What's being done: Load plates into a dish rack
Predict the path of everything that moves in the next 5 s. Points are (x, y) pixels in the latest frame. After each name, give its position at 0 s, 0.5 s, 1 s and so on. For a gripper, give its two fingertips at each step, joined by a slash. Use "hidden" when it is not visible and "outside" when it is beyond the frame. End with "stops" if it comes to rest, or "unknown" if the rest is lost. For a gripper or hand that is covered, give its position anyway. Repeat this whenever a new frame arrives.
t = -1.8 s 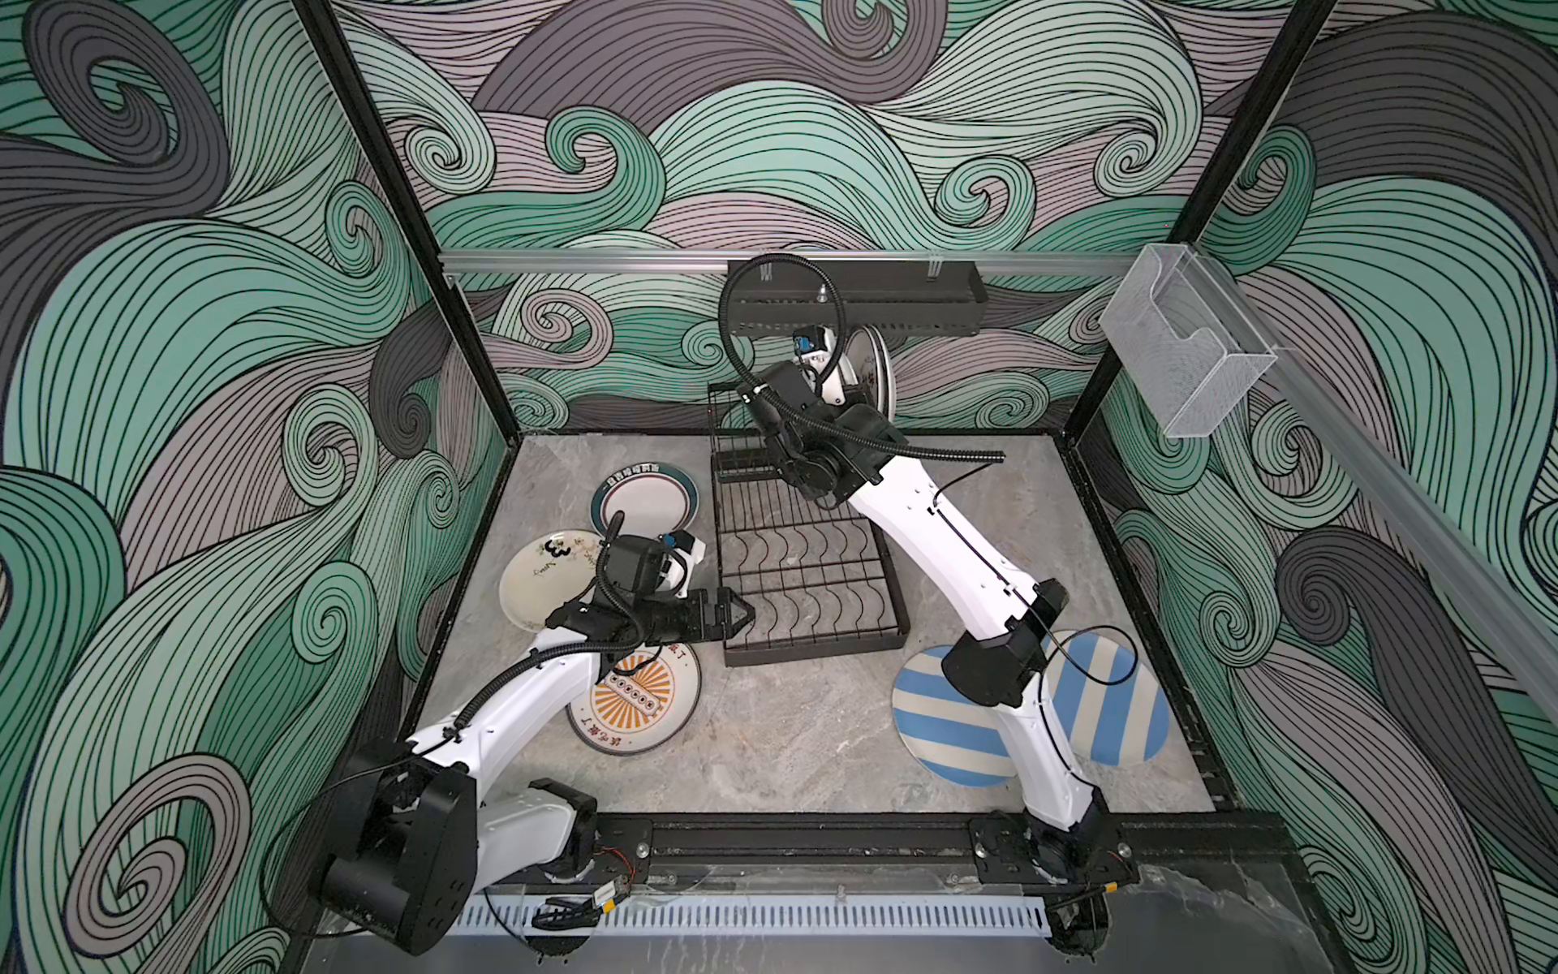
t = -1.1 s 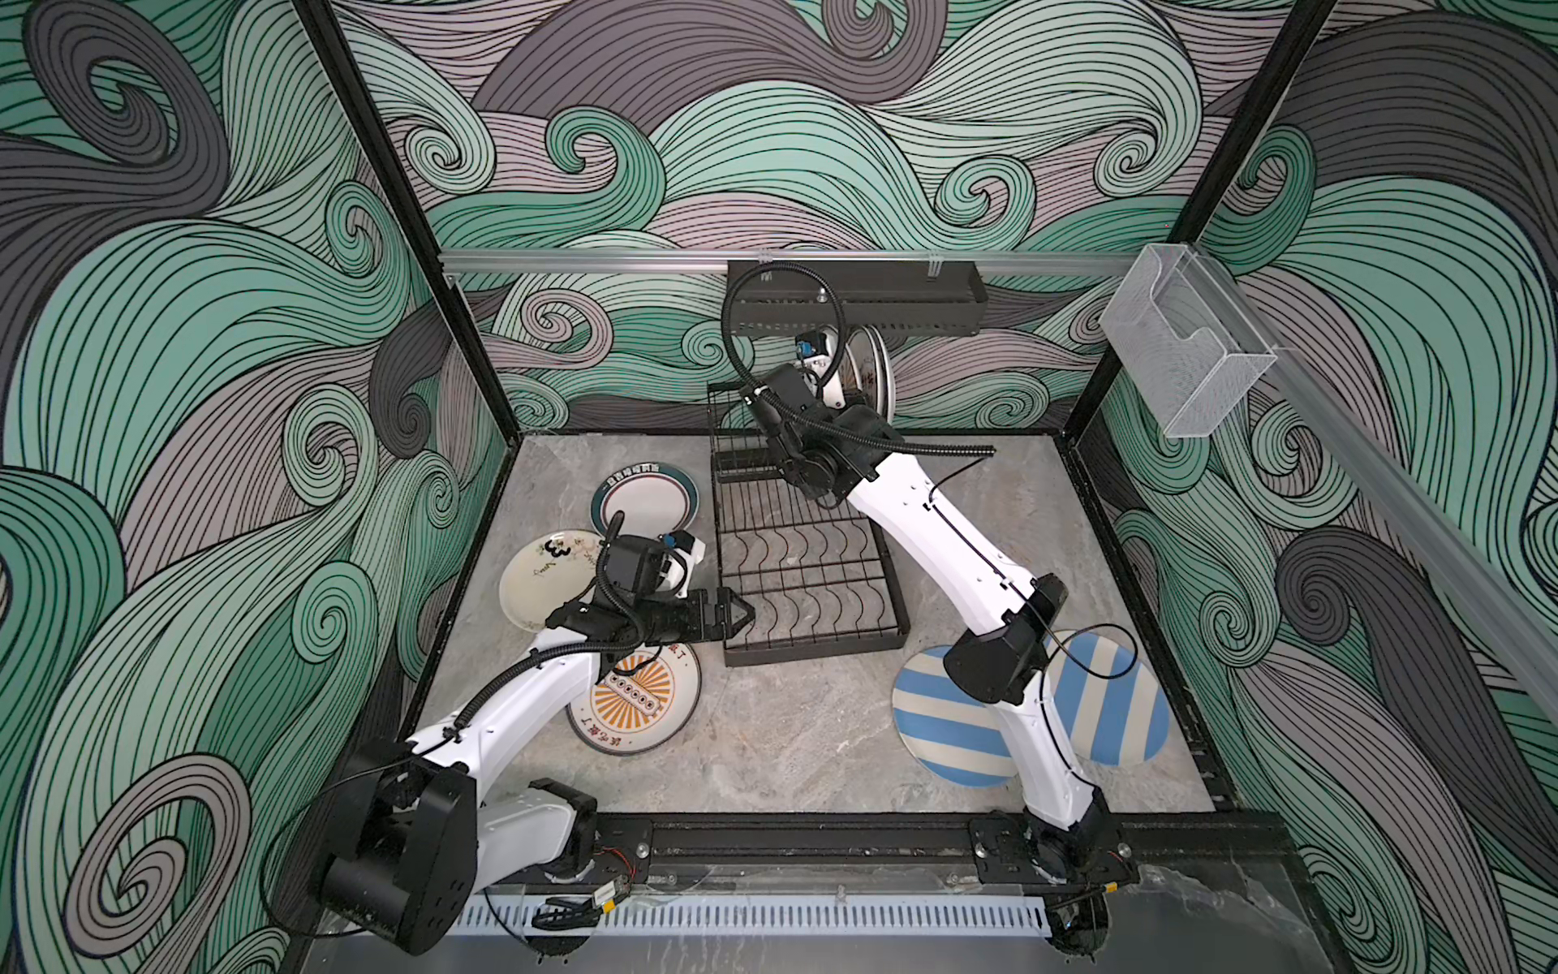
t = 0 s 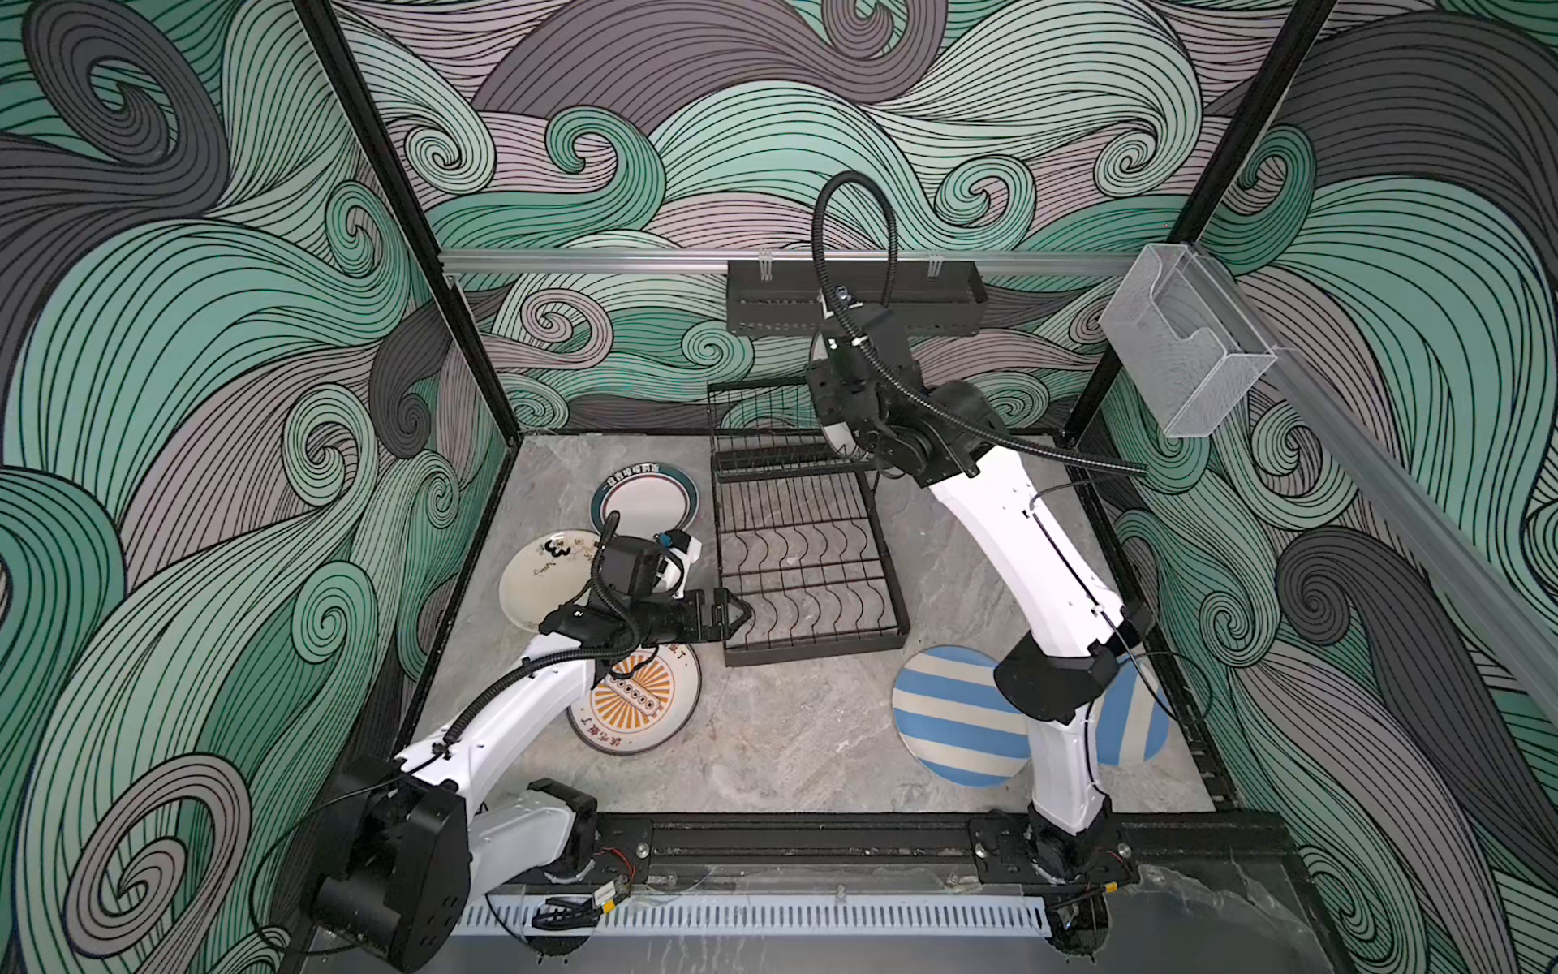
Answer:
robot's right gripper: (825, 367)/(871, 355) (820, 376)/(867, 360) (834, 375)/(879, 360) (840, 376)/(869, 367) (825, 375)/(871, 359) (830, 365)/(867, 352) (832, 371)/(860, 360) (841, 378)/(852, 374) (853, 374)/(858, 373) (855, 360)/(859, 359) (863, 363)/(867, 362)

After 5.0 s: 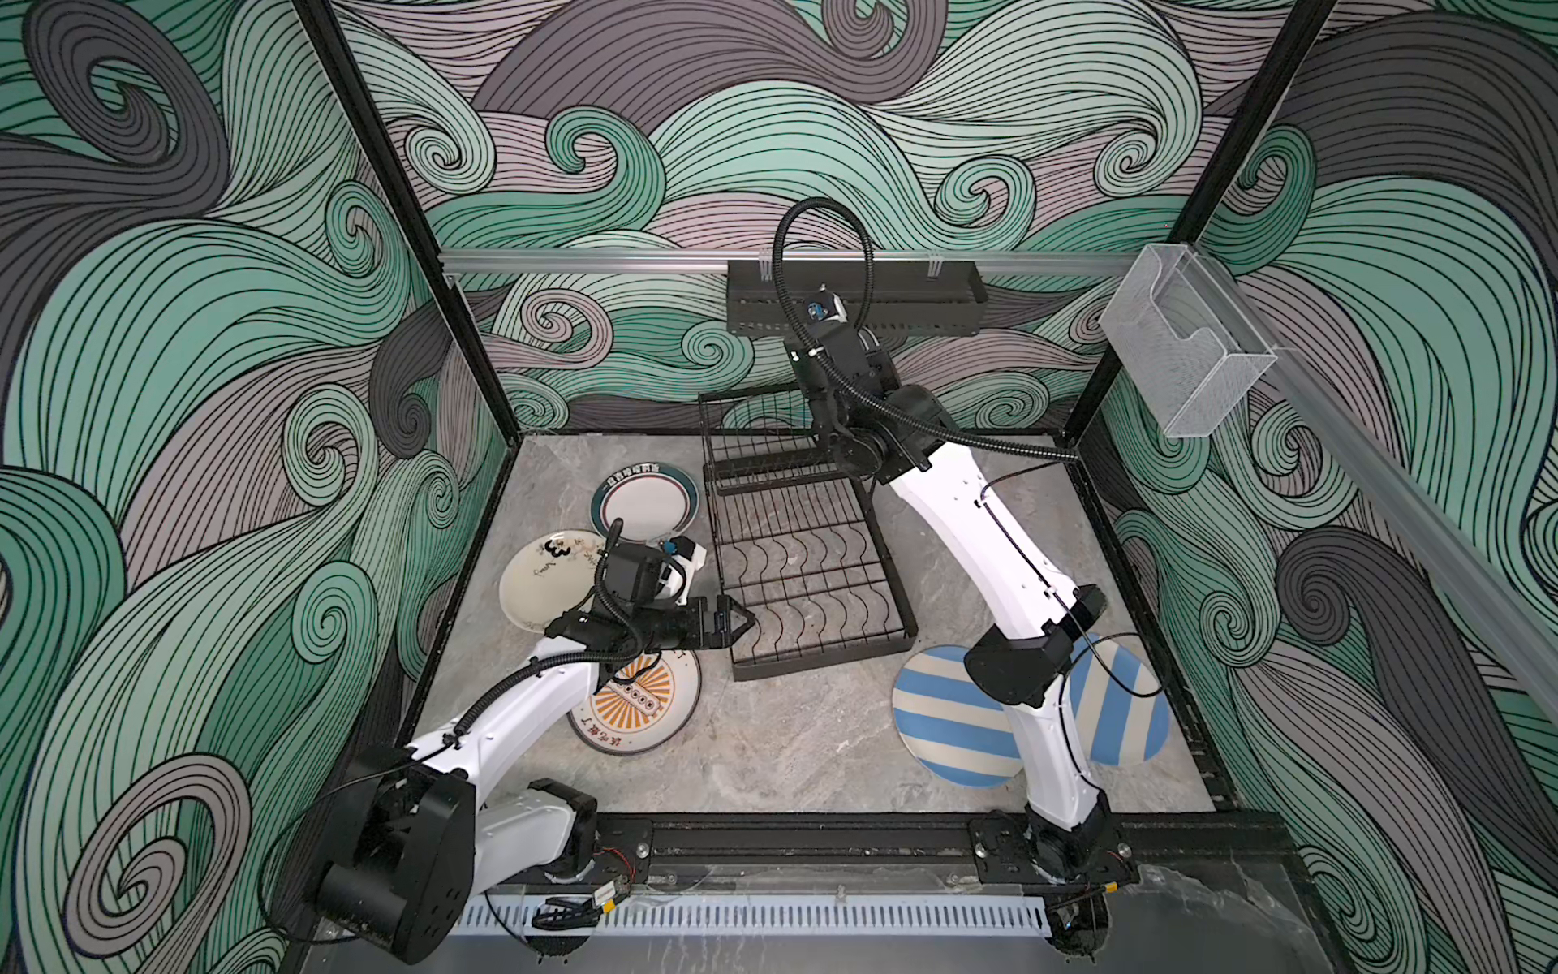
robot's right gripper: (863, 363)/(867, 362) (864, 364)/(867, 363) (864, 372)/(868, 371) (853, 383)/(862, 380) (857, 384)/(904, 369) (823, 386)/(862, 371) (825, 378)/(864, 362) (838, 372)/(866, 361) (837, 381)/(856, 374) (853, 377)/(856, 375) (853, 370)/(857, 368)

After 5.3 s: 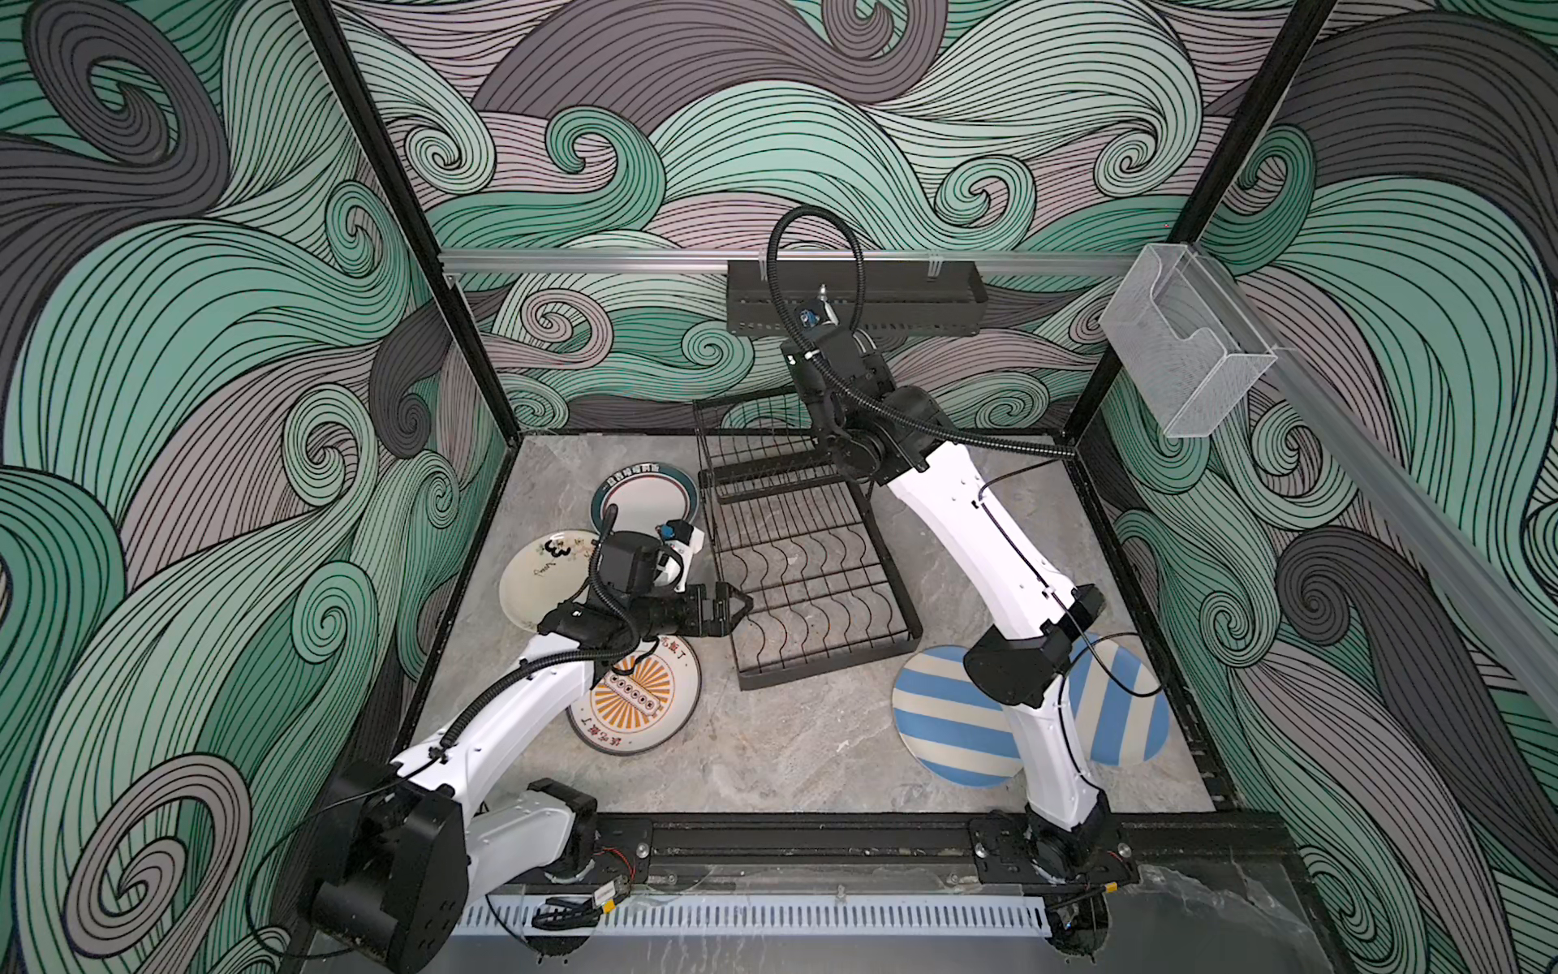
blue striped plate: (964, 716) (964, 716) (964, 716) (964, 716) (964, 716) (964, 716) (964, 716) (964, 716) (964, 716) (951, 709) (932, 702)
robot's left gripper: (704, 602)/(752, 604) (709, 609)/(756, 612) (712, 610)/(759, 616) (712, 602)/(760, 609) (756, 618)/(802, 634) (797, 657)/(837, 683) (800, 691)/(840, 717) (811, 674)/(850, 705) (817, 676)/(857, 706) (828, 689)/(866, 721) (860, 686)/(896, 721)
robot's right gripper: (857, 369)/(861, 368) (856, 382)/(860, 380) (837, 394)/(869, 383) (908, 451)/(972, 432) (974, 666)/(1034, 673) (951, 690)/(998, 715) (919, 681)/(963, 707) (958, 684)/(1009, 717) (989, 700)/(1042, 742) (969, 706)/(1017, 745) (962, 697)/(994, 726)

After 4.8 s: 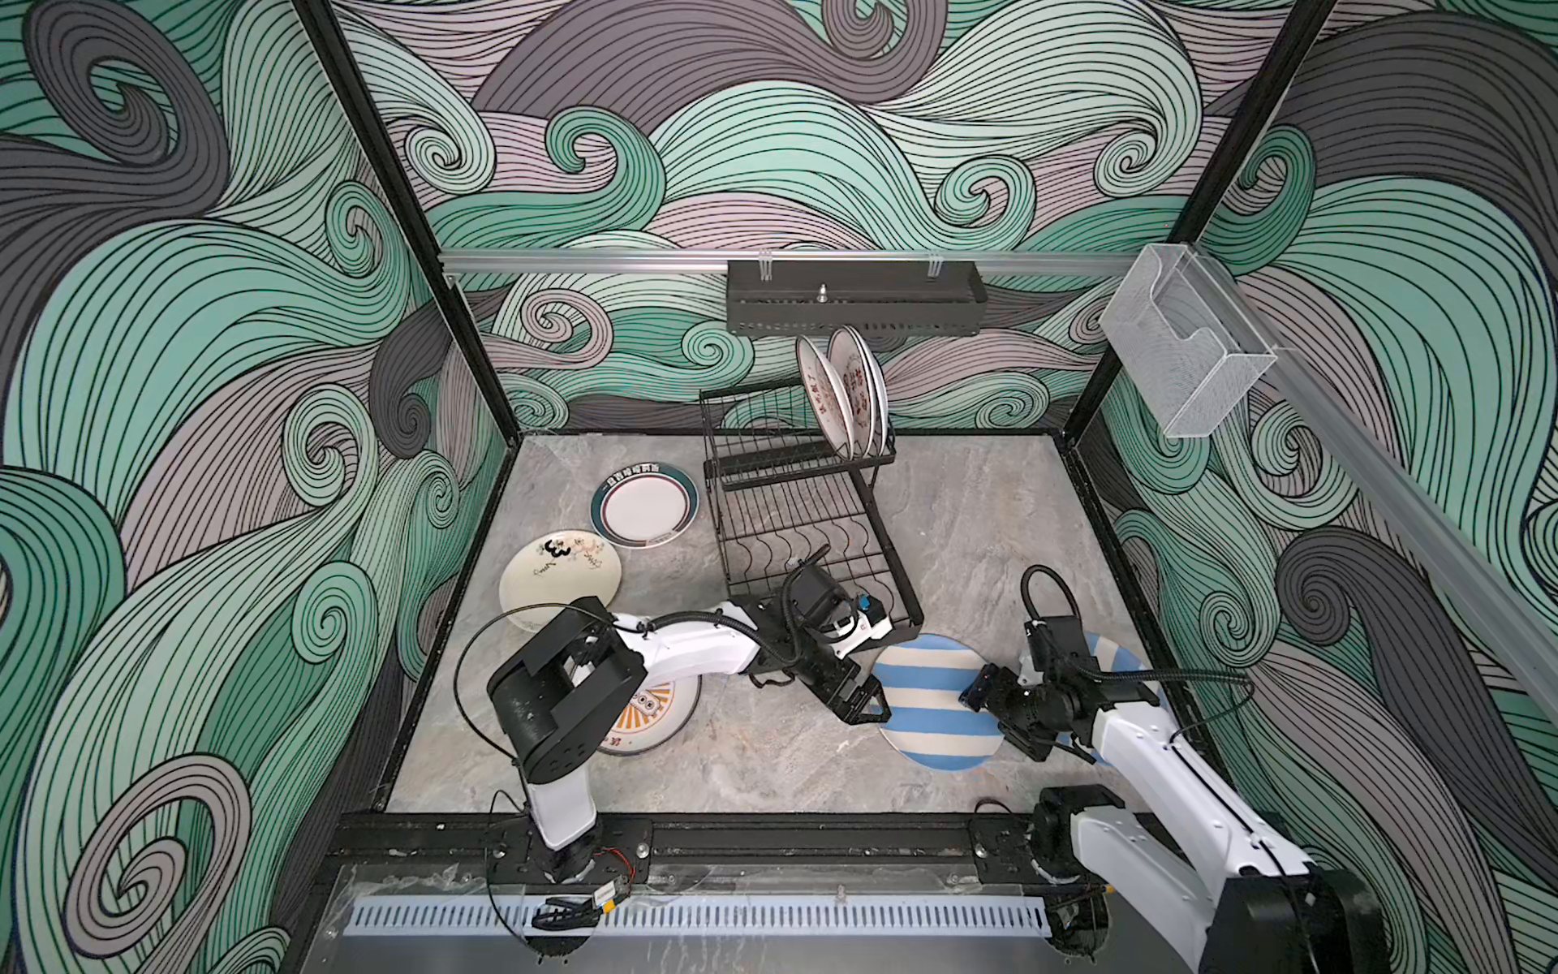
blue striped plate: (937, 701) (925, 702) (913, 704) (910, 704) (874, 711) (864, 711) (862, 711) (859, 713) (864, 721) (869, 723) (885, 706)
robot's left gripper: (849, 683)/(887, 716) (860, 696)/(896, 732) (825, 675)/(872, 710) (843, 689)/(887, 722) (805, 697)/(855, 730) (766, 685)/(821, 715) (774, 705)/(826, 733) (788, 708)/(837, 737) stops
robot's right gripper: (961, 700)/(1001, 733) (967, 701)/(987, 721) (958, 692)/(980, 715) (951, 686)/(971, 707) (947, 685)/(968, 706) (922, 693)/(945, 709) (902, 693)/(925, 708) (900, 701)/(917, 712) (898, 719)/(916, 734) (907, 727)/(916, 734) (913, 711)/(915, 713)

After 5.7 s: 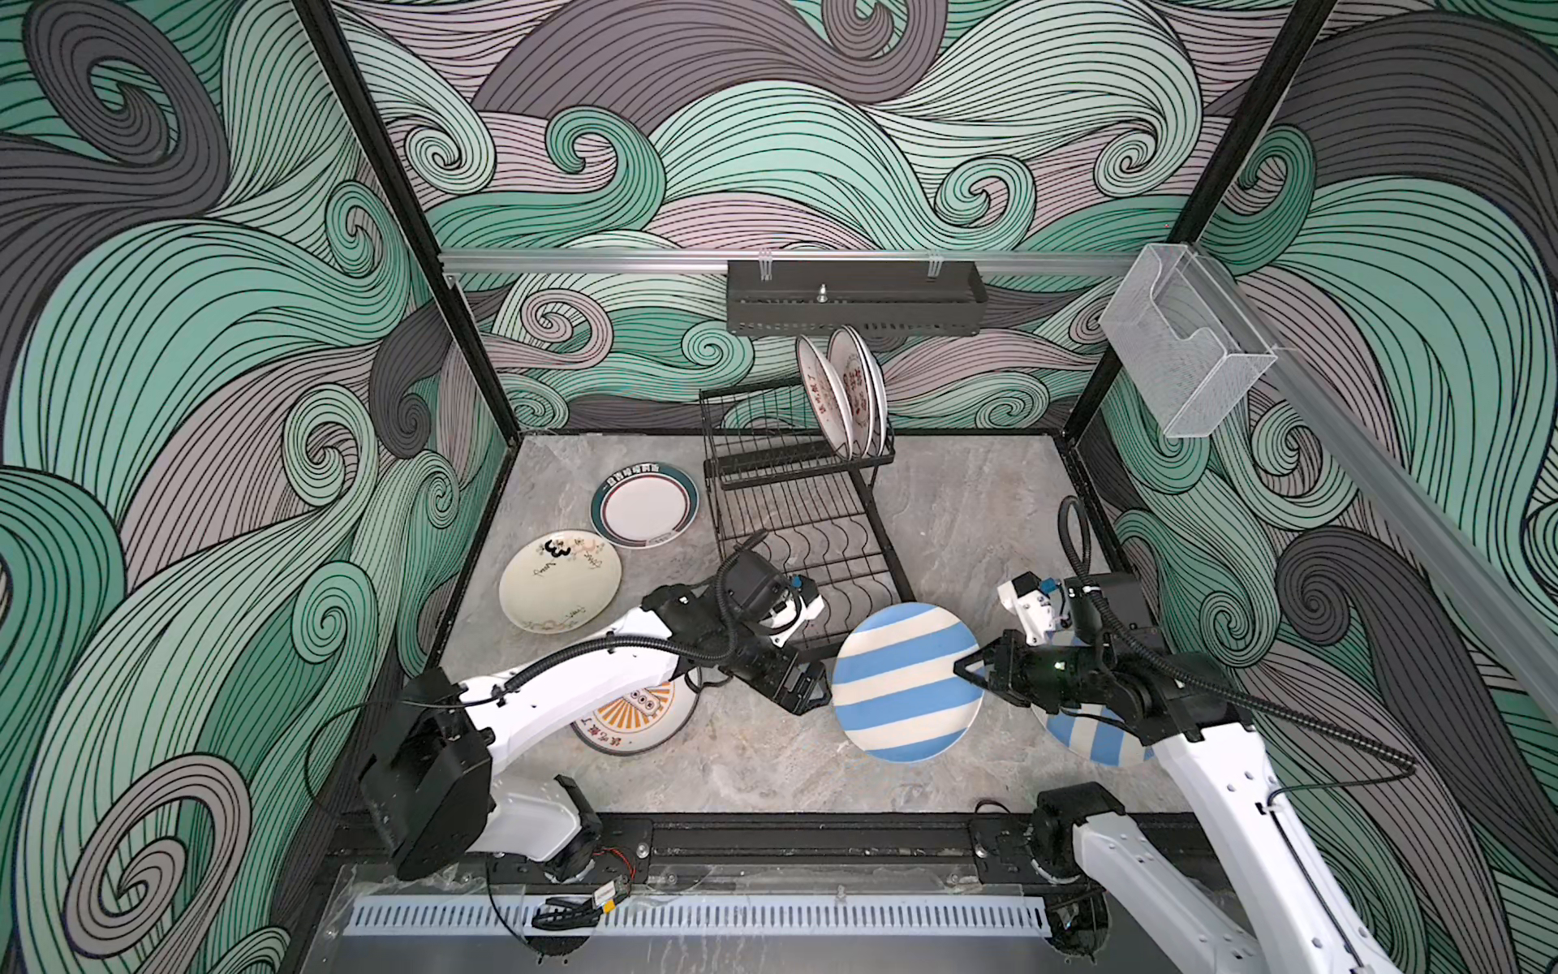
blue striped plate: (908, 682) (884, 528) (809, 411) (811, 386) (815, 393) stops
robot's left gripper: (780, 670)/(829, 700) (703, 619)/(755, 621) stops
robot's right gripper: (955, 668)/(958, 670) (959, 517)/(962, 517) (837, 390)/(840, 389) (836, 375)/(840, 374) (839, 374)/(842, 372) (830, 379)/(833, 378) (834, 373)/(837, 372) (835, 371)/(838, 370) (831, 376)/(834, 375) (830, 387)/(834, 386) (827, 388)/(834, 386)

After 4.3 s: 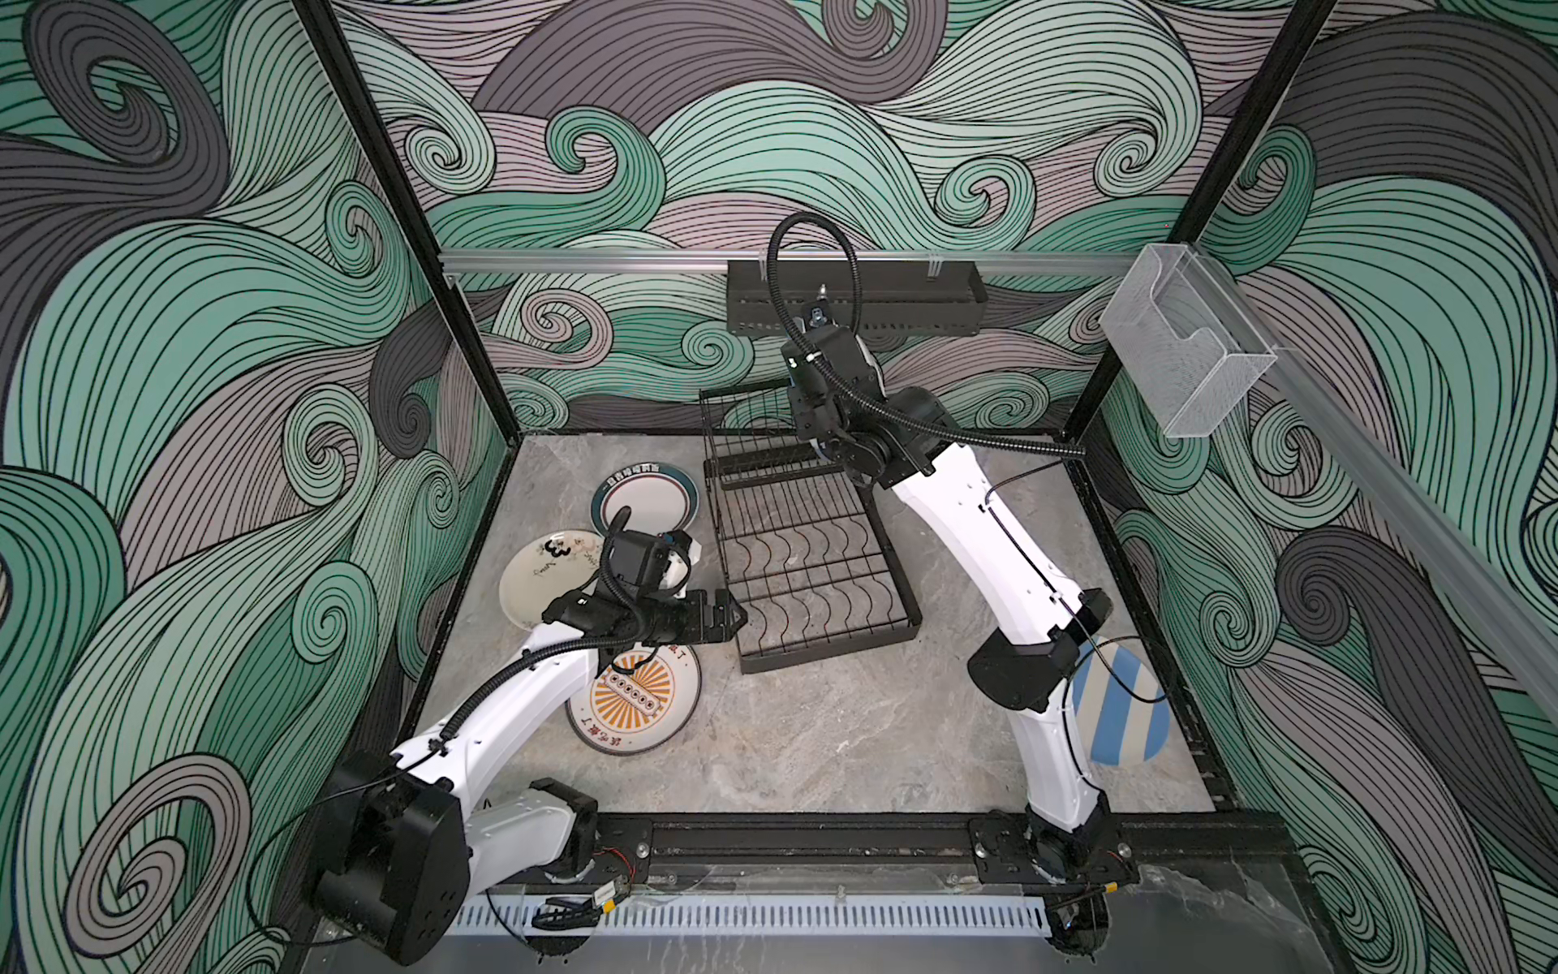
blue striped plate: (1095, 696) (1095, 696) (1095, 696) (1095, 696) (1095, 696) (1095, 696) (1095, 696) (1095, 694) (1049, 651) (1025, 631) (1025, 631)
robot's left gripper: (693, 622)/(745, 617) (693, 622)/(745, 617) (693, 622)/(745, 617) (699, 592)/(751, 591) (761, 592)/(810, 604) (791, 588)/(838, 609) (786, 586)/(834, 606) (781, 582)/(830, 602) (772, 579)/(823, 599) (753, 568)/(804, 583) (745, 577)/(796, 588)
robot's right gripper: (830, 382)/(833, 381) (830, 387)/(834, 386) (818, 383)/(837, 379) (841, 378)/(879, 369) (1046, 539)/(1092, 550) (1031, 625)/(1070, 652) (1013, 620)/(1049, 648) (1004, 619)/(1038, 647) (971, 590)/(1003, 613) (946, 557)/(978, 577) (1042, 619)/(1071, 653)

